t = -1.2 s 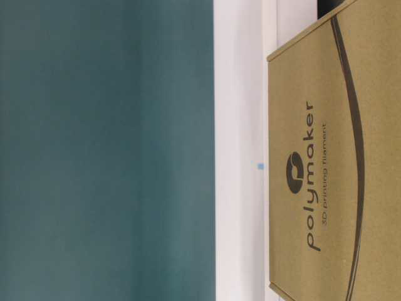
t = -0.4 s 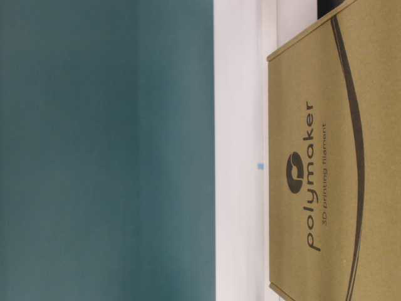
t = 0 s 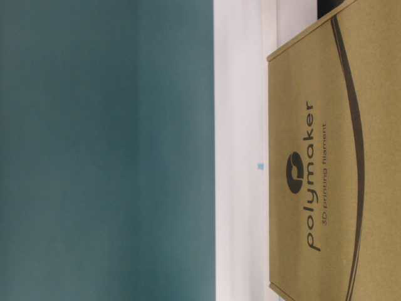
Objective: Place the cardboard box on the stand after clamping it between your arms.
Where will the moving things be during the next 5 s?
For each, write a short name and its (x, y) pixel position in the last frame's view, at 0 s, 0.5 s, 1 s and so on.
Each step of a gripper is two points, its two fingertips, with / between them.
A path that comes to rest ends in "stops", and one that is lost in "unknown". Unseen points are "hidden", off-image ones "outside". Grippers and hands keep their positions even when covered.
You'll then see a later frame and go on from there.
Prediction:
brown Polymaker cardboard box: (357, 167) (357, 167) (357, 167) (352, 166) (310, 168) (188, 171) (202, 177) (198, 177) (202, 175) (207, 173) (213, 169)
left gripper: outside outside outside outside outside outside outside (194, 300)/(188, 293) (200, 291)/(194, 278) (206, 280)/(200, 264) (206, 273)/(201, 258)
right gripper: outside outside outside (350, 13)/(333, 35) (314, 10)/(300, 33) (184, 14)/(176, 41) (199, 30)/(187, 55) (204, 42)/(192, 69) (211, 55)/(199, 76) (217, 64)/(206, 81) (220, 61)/(210, 77)

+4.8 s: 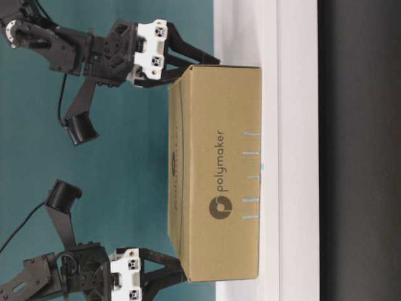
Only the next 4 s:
right gripper: (220, 62)/(211, 79) (220, 58)/(209, 75) (203, 50)/(195, 62) (185, 42)/(180, 50) outside outside outside outside outside

